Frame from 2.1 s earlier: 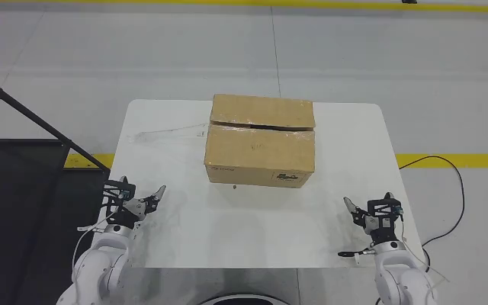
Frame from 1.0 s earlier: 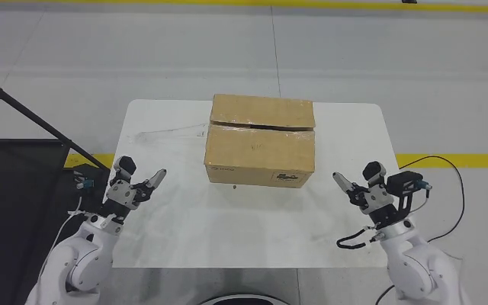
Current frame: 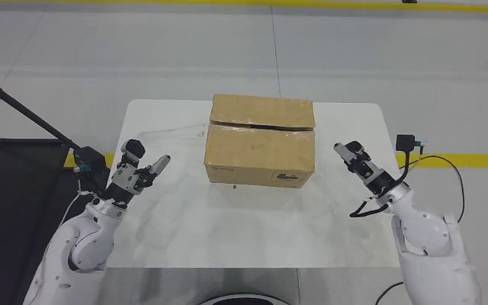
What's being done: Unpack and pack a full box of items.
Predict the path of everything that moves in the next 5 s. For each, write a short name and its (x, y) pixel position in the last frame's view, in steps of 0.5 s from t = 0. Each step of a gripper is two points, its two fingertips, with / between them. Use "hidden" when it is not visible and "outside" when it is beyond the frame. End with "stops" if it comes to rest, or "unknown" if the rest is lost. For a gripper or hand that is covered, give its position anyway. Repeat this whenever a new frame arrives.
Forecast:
robot's left gripper: (133, 141)/(169, 159) (134, 132)/(170, 152) (156, 131)/(178, 140) (158, 135)/(175, 141) (164, 138)/(181, 143) (174, 141)/(191, 153) (187, 156)/(207, 177) (191, 163)/(212, 182) (191, 163)/(213, 183) stops
robot's right gripper: (335, 146)/(346, 146) (338, 135)/(337, 140) (335, 125)/(325, 134) (327, 122)/(314, 134) (344, 128)/(314, 136) (331, 165)/(304, 164) (303, 194)/(296, 186) (329, 126)/(302, 145) (311, 118)/(295, 143) (299, 101)/(291, 134) (307, 72)/(295, 107)

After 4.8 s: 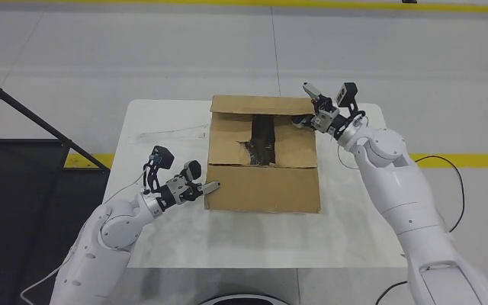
cardboard box: (263, 150) (263, 140) (263, 140) (263, 140) (263, 140) (263, 140) (260, 141) (253, 145) stops
metal flange: hidden (271, 144) (271, 144) (271, 144) (271, 144) (271, 144) (269, 145) (264, 150) stops
robot's left gripper: (196, 164)/(218, 185) (194, 163)/(216, 185) (197, 167)/(219, 189) (198, 171)/(220, 194) (187, 162)/(209, 183) (171, 153)/(192, 168) (170, 153)/(191, 168) (164, 151)/(186, 163) (162, 151)/(184, 164) (184, 162)/(202, 181) (194, 164)/(211, 185)
robot's right gripper: (306, 83)/(293, 117) (308, 59)/(301, 95) (307, 43)/(303, 79) (297, 51)/(301, 86) (333, 44)/(324, 79) (332, 51)/(322, 86) (321, 61)/(310, 96) (311, 68)/(299, 102) (333, 56)/(313, 88) (340, 48)/(314, 77) (319, 56)/(298, 85)

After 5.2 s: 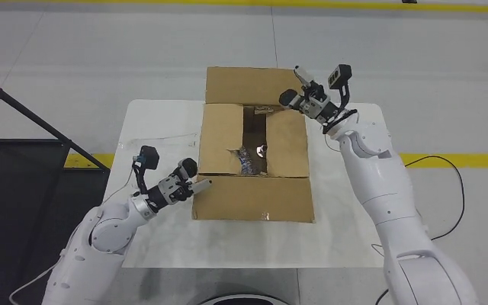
robot's left gripper: (192, 161)/(210, 183) (159, 147)/(177, 165) (145, 146)/(162, 163) (120, 146)/(136, 160) (82, 152)/(93, 162) (83, 149)/(93, 158) (76, 137)/(86, 149) (128, 113)/(140, 136) (213, 125)/(237, 148) (224, 131)/(249, 153) (251, 150)/(277, 150)
robot's right gripper: (298, 67)/(282, 96) (248, 101)/(255, 126) (225, 109)/(235, 135) (208, 82)/(212, 114) (163, 103)/(185, 126) (162, 112)/(187, 131) (175, 89)/(191, 107) (246, 75)/(241, 82) (313, 98)/(302, 95) (325, 106)/(315, 106) (339, 106)/(324, 105)

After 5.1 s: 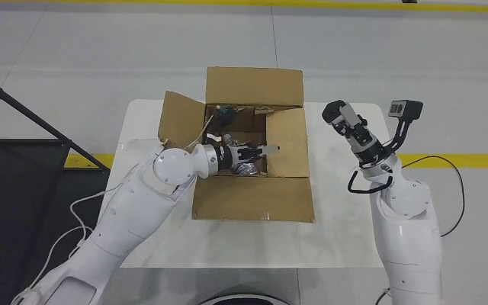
robot's left gripper: (252, 151)/(279, 148) (265, 155)/(291, 147) (270, 149)/(295, 139) (290, 131)/(319, 126) (319, 139)/(354, 140) (318, 149)/(357, 150) (319, 105)/(356, 100) (232, 91)/(250, 90) (202, 99)/(206, 107) (187, 100)/(186, 108) (135, 103)/(123, 102)
robot's right gripper: (344, 106)/(328, 106) (367, 109)/(348, 109) (371, 112)/(351, 112) (390, 113)/(371, 113) (434, 131)/(415, 133) (435, 132)/(415, 134) (386, 125)/(378, 125) (324, 130)/(331, 133) (299, 137)/(311, 142) (297, 119)/(315, 115) (240, 129)/(269, 109)

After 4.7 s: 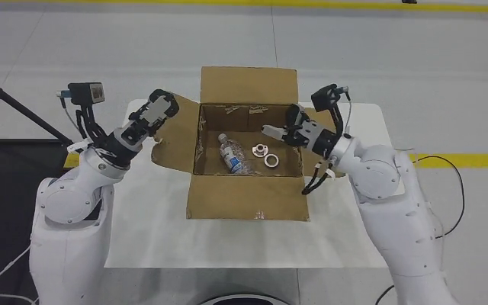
metal flange: (260, 150) (260, 150) (260, 150) (260, 150) (260, 150) (260, 150) (259, 150) (251, 137) (265, 128) (286, 122) (309, 118)
robot's left gripper: (170, 97)/(165, 102) (132, 105)/(121, 103) stops
robot's right gripper: (262, 130)/(289, 111) (240, 130)/(269, 109) (231, 153)/(263, 129) (243, 152)/(270, 135) (252, 149)/(265, 142) (253, 150)/(261, 145) (254, 151)/(261, 146) (247, 136)/(254, 131) (249, 130)/(256, 124) (285, 126)/(291, 119) (291, 125)/(297, 119)

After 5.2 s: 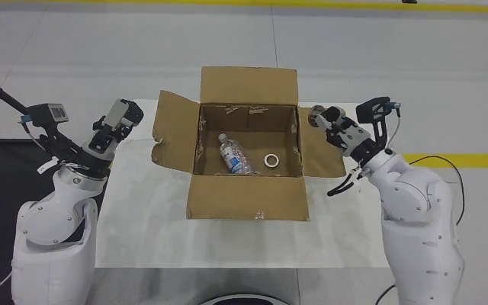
metal flange: (318, 117) (362, 130) (362, 142) (361, 144) (361, 144) hidden hidden hidden (361, 144) stops
robot's right gripper: (315, 115)/(323, 112) (359, 127)/(369, 127) (359, 138)/(367, 138) (354, 140)/(369, 141) (347, 111)/(390, 110) (253, 140)/(284, 102) (243, 150)/(269, 116) (254, 159)/(275, 127) (268, 162)/(277, 146) (269, 163)/(276, 151) (273, 158)/(273, 158)

